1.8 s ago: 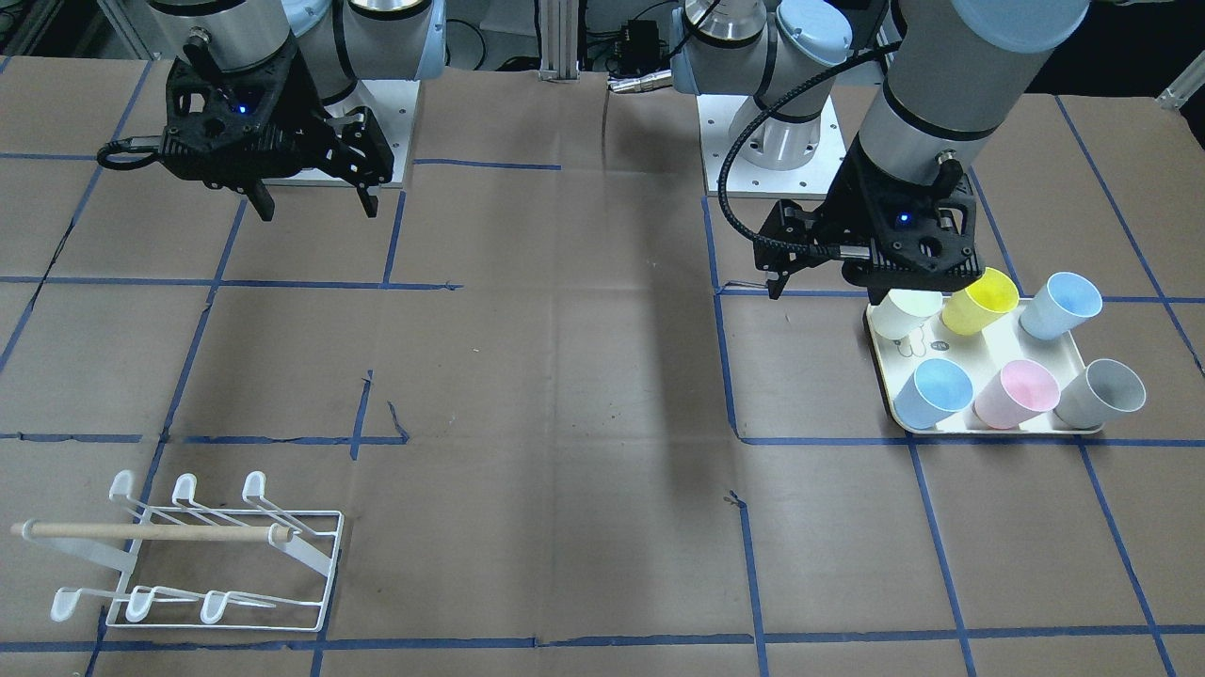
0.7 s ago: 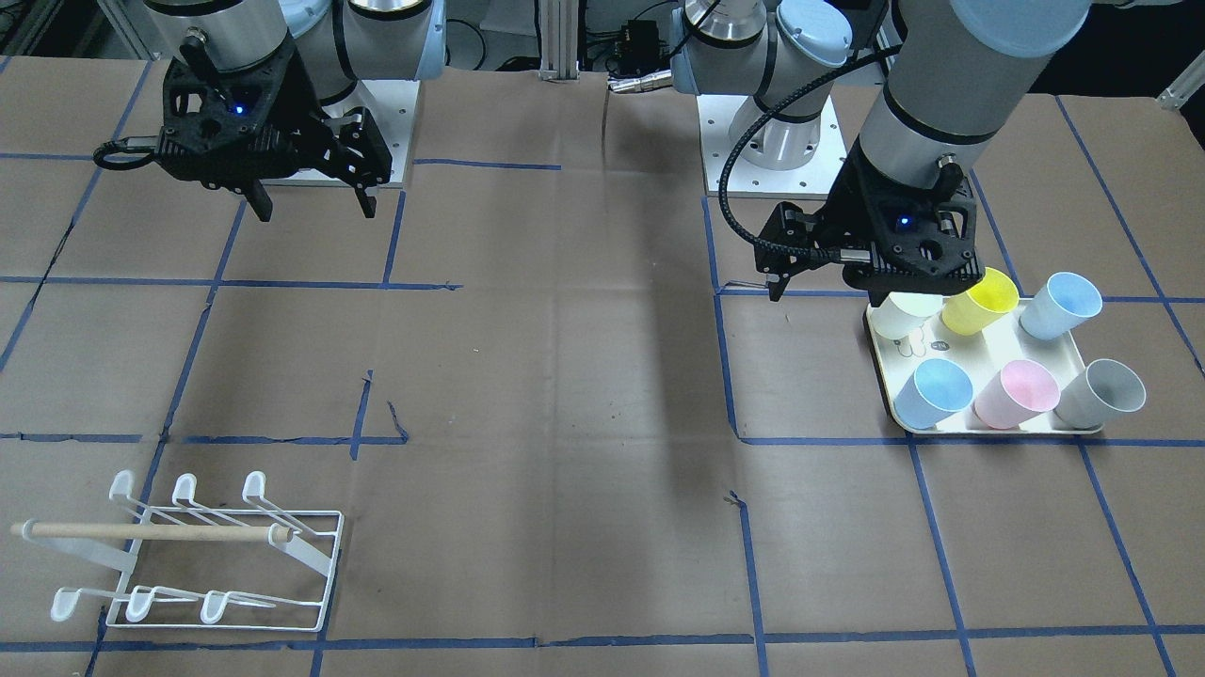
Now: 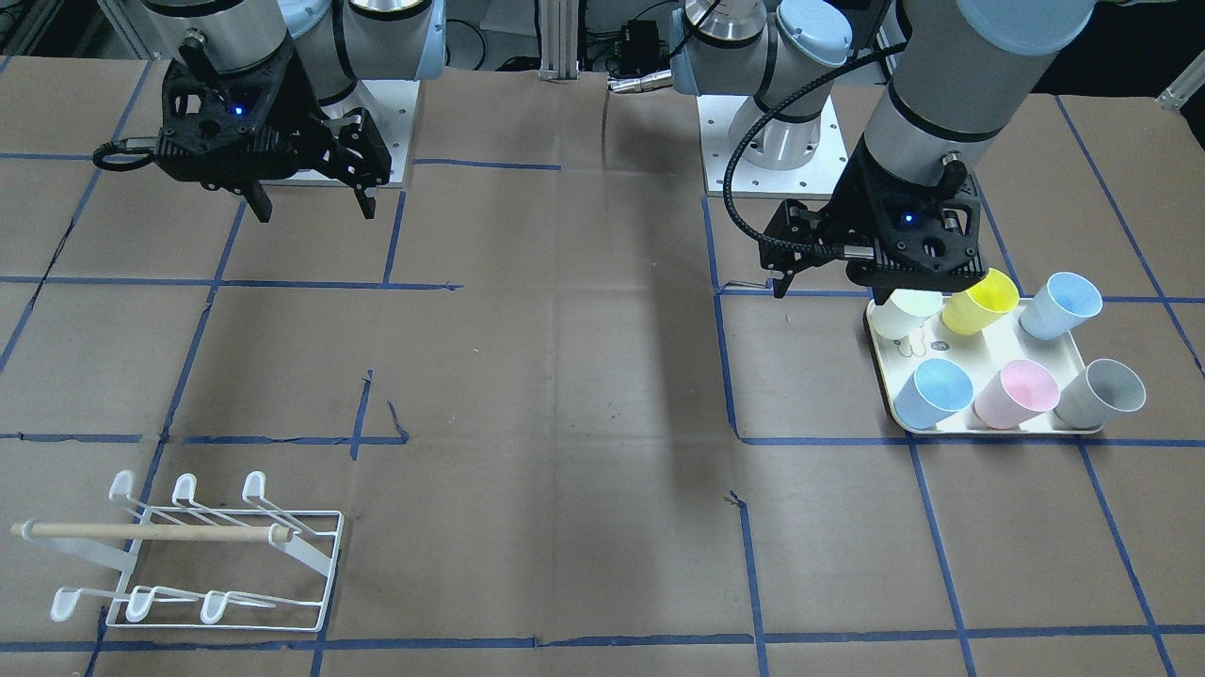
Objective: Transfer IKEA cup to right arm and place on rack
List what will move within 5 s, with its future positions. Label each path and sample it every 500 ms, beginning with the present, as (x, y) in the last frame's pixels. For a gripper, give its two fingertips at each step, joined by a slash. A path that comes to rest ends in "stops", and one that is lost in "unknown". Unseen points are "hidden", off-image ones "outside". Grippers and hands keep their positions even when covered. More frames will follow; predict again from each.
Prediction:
light blue cup: (932, 393) (932, 393) (932, 393) (932, 393) (932, 393) (932, 393) (934, 393) (948, 393) (962, 393) (978, 390) (977, 396)
robot's left gripper: (872, 298)/(781, 292) (902, 301)/(813, 291) (981, 304)/(901, 301) (989, 329)/(916, 327) (970, 365)/(903, 363) (955, 375)/(891, 373) (944, 379)/(891, 378) (931, 381)/(912, 381) (941, 380)/(940, 380) (980, 355)/(978, 355) (958, 367)/(956, 367)
robot's right gripper: (368, 213)/(274, 216) (368, 213)/(274, 216) (368, 213)/(274, 216) (368, 213)/(274, 217) (368, 216)/(276, 218) (369, 216)/(276, 218) (373, 212)/(283, 215) (381, 228)/(295, 222) (410, 259)/(327, 258) (446, 284)/(379, 286) (470, 282)/(428, 290)

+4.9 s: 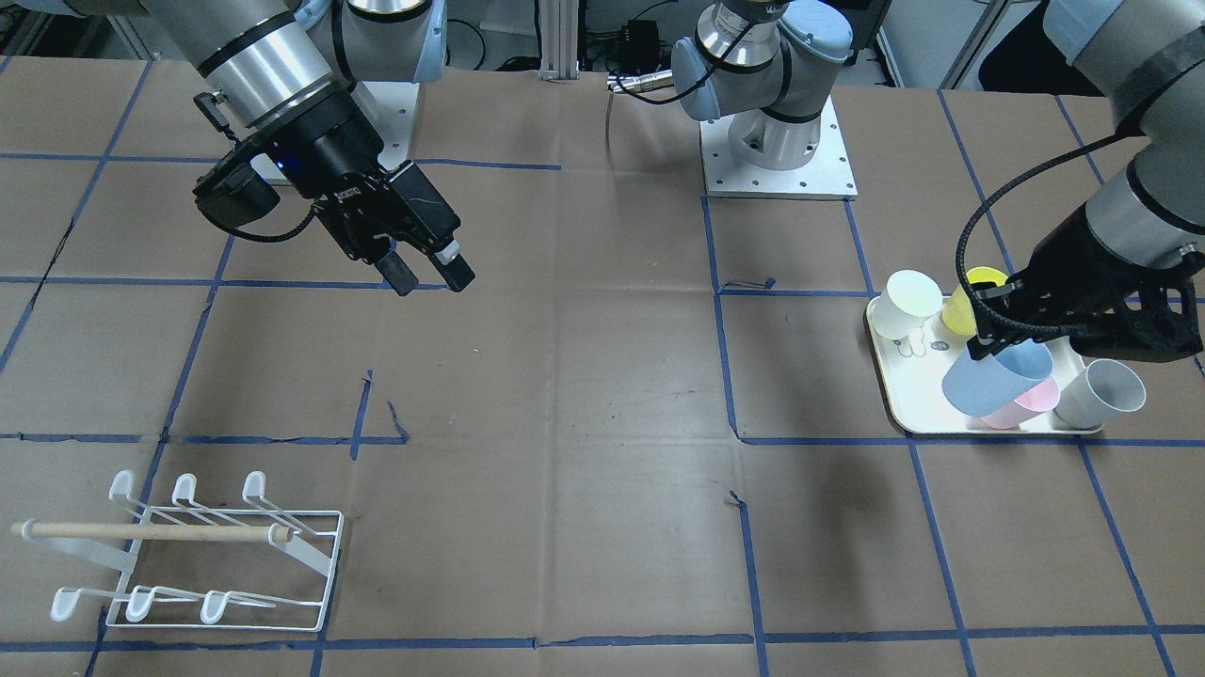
light blue cup: (996, 378) (930, 441) (864, 504) (776, 482) (687, 454) (597, 427) (582, 409) (574, 401) stops
robot's left gripper: (973, 355)/(971, 354) (926, 411)/(924, 410) (852, 455)/(850, 453) (749, 429)/(747, 428) (649, 418)/(647, 417) (592, 380)/(590, 379) (576, 362)/(575, 360) stops
robot's right gripper: (464, 285)/(415, 289) (472, 264)/(453, 280) (462, 260)/(459, 277) (463, 274)/(460, 286) (470, 304)/(466, 307) (478, 317)/(472, 317) (489, 340)/(482, 338) (518, 363)/(506, 359) (536, 381)/(519, 376) (563, 395)/(543, 389) (568, 409)/(547, 400)

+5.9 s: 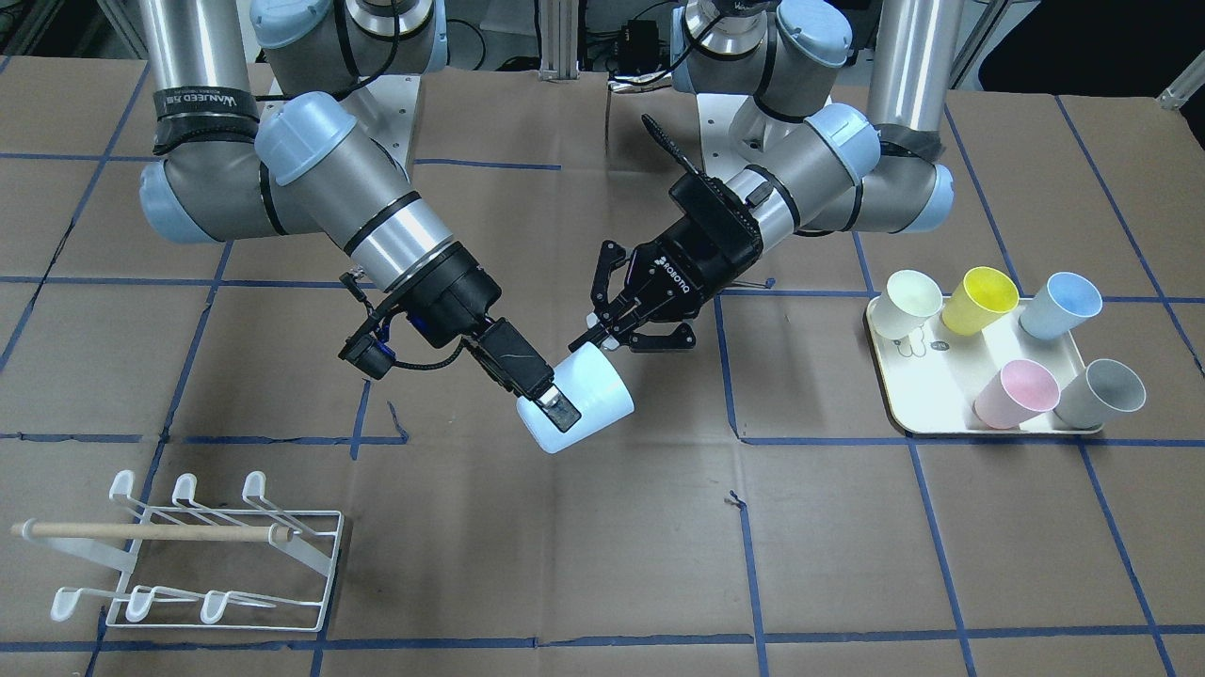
light blue cup: (574, 401) (574, 400) (576, 398) (578, 395) (570, 401) (496, 440) (353, 507) (251, 551) (220, 582) (188, 613) (192, 617)
robot's left gripper: (573, 357)/(572, 355) (573, 356)/(572, 355) (574, 356)/(572, 354) (601, 381)/(562, 335) (662, 395)/(598, 326) (753, 413)/(678, 351) (860, 465)/(769, 429) (885, 415)/(791, 401) (862, 305)/(770, 301) (866, 277)/(774, 274) (925, 268)/(838, 263)
robot's right gripper: (571, 421)/(550, 410) (572, 427)/(552, 415) (577, 427)/(560, 419) (577, 427)/(561, 419) (574, 429)/(557, 423) (514, 463)/(482, 470) (378, 524)/(319, 536) (266, 577)/(188, 588) (183, 665)/outside (189, 665)/outside (222, 637)/(143, 649)

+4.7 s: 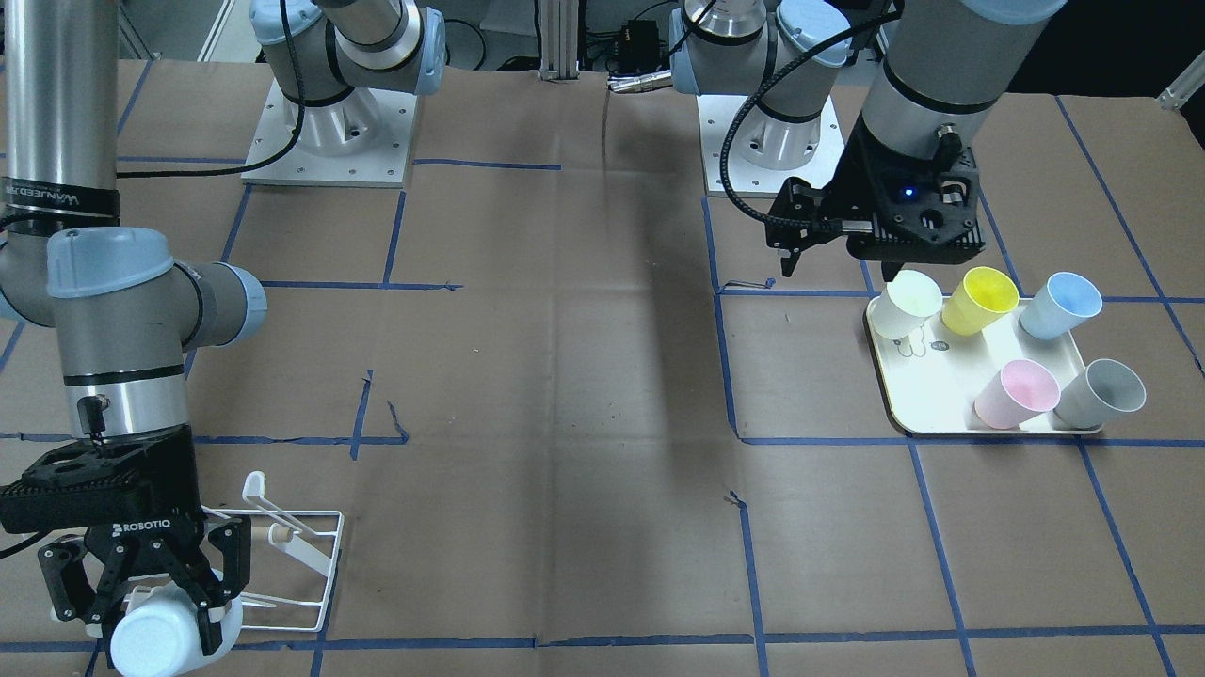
light blue cup: (175, 626) (201, 612) (224, 610) (234, 613) stops
white cup: (906, 305) (906, 305) (906, 305) (906, 305) (906, 305) (906, 305) (907, 305) (930, 310) (959, 330) (971, 369) (983, 409)
robot's left gripper: (881, 275)/(790, 271) (949, 257)/(867, 253) (979, 252)/(908, 248) (962, 275)/(896, 271) (924, 298)/(864, 293) (914, 293)/(860, 290) (897, 295)/(877, 294) (899, 297)/(897, 297) (955, 302)/(953, 302) (1018, 302)/(1016, 302) (999, 358)/(997, 357)
robot's right gripper: (204, 654)/(120, 666) (230, 630)/(152, 642) (247, 619)/(142, 633) (242, 618)/(131, 634) (291, 610)/(169, 636) (405, 553)/(285, 588) (472, 519)/(357, 558) (498, 513)/(391, 549) (496, 511)/(408, 536) (508, 488)/(457, 499) (518, 446)/(491, 453)

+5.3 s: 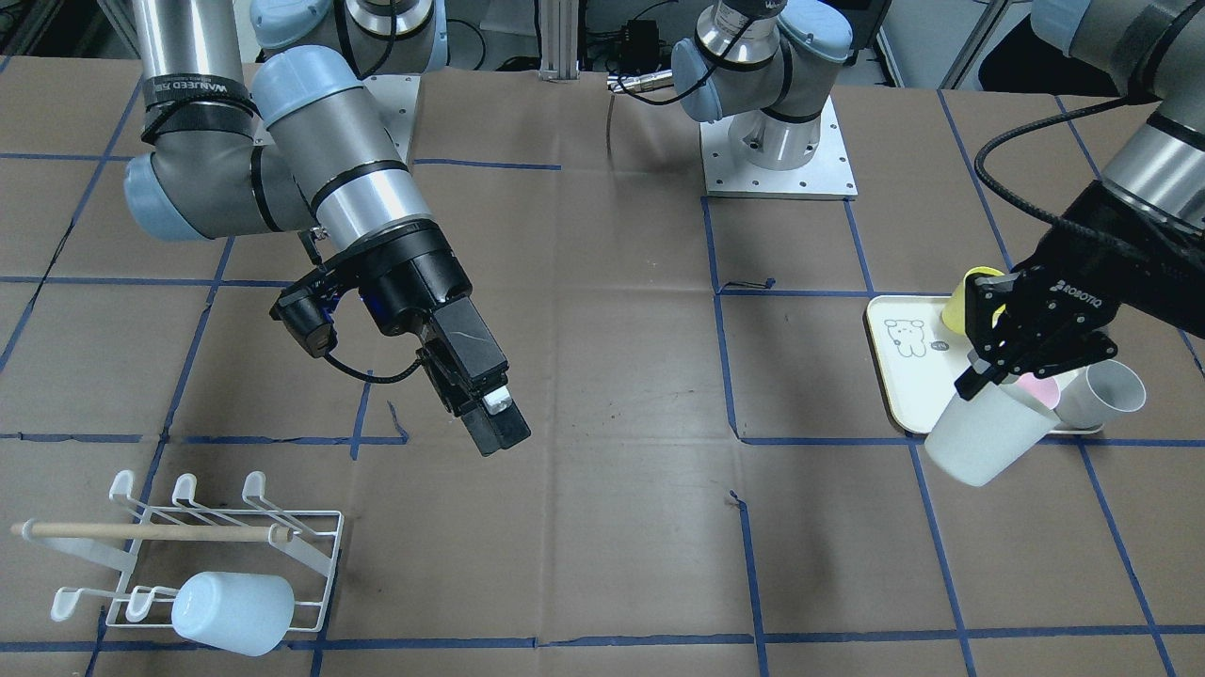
white cup: (990, 433) (914, 444) (819, 453) (711, 458) (665, 437) (620, 416) stops
robot's left gripper: (965, 395)/(962, 394) (877, 407)/(874, 405) (774, 397)/(772, 395) (702, 416)/(700, 414) (637, 383)/(636, 380) (614, 377)/(613, 374) stops
robot's right gripper: (515, 440)/(496, 448) (512, 444)/(495, 449) (510, 448)/(493, 452) (514, 450)/(497, 453) (514, 456)/(501, 454) (514, 457)/(502, 454) (540, 445)/(523, 444) (569, 436)/(548, 435) (584, 430)/(561, 431) (593, 430)/(569, 429) (605, 424)/(581, 424)

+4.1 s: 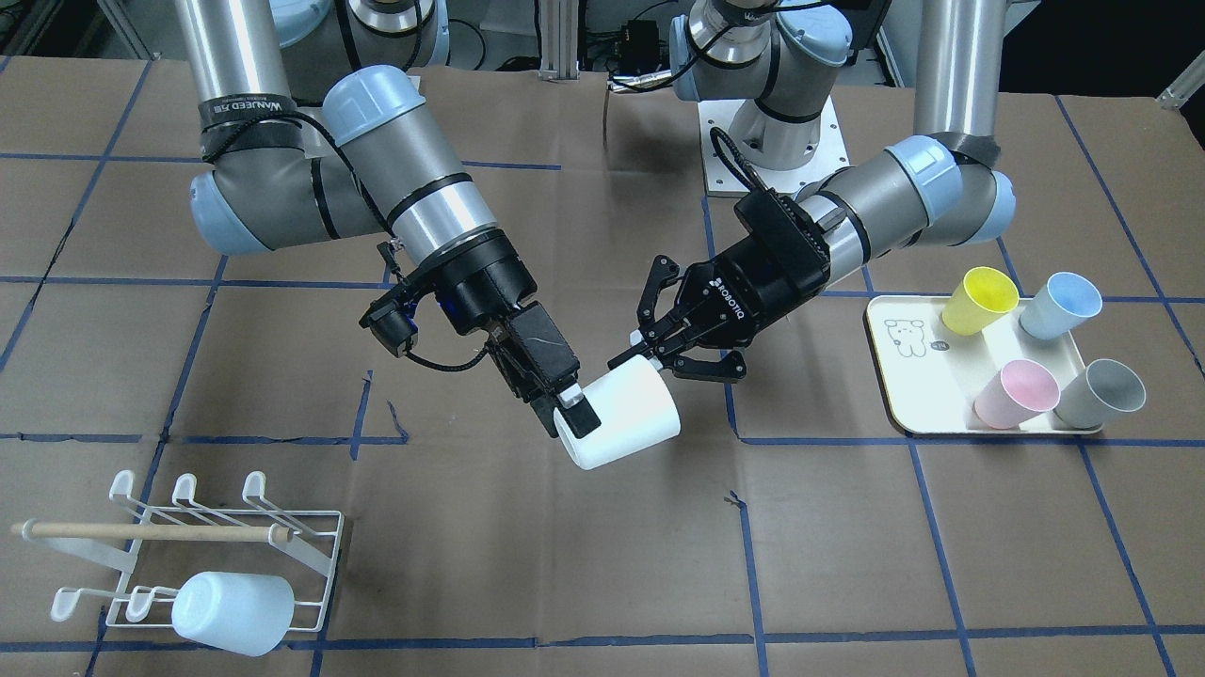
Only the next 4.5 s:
white cup: (618, 412) (618, 411) (618, 410) (618, 410) (618, 410) (616, 411) (614, 414) (596, 424) (523, 463) (319, 533)
robot's left gripper: (612, 374)/(610, 372) (612, 373)/(610, 370) (612, 372)/(610, 369) (612, 371)/(610, 369) (612, 372)/(611, 369) (621, 385)/(607, 365) (661, 408)/(605, 328) (734, 416)/(669, 336) (791, 469)/(714, 397) (855, 500)/(761, 461)
robot's right gripper: (586, 430)/(563, 430) (596, 428)/(572, 428) (607, 423)/(584, 422) (610, 422)/(588, 421) (611, 428)/(594, 427) (611, 428)/(594, 426) (611, 428)/(594, 426) (605, 435)/(588, 435) (530, 471)/(495, 482) (352, 538)/(280, 551)

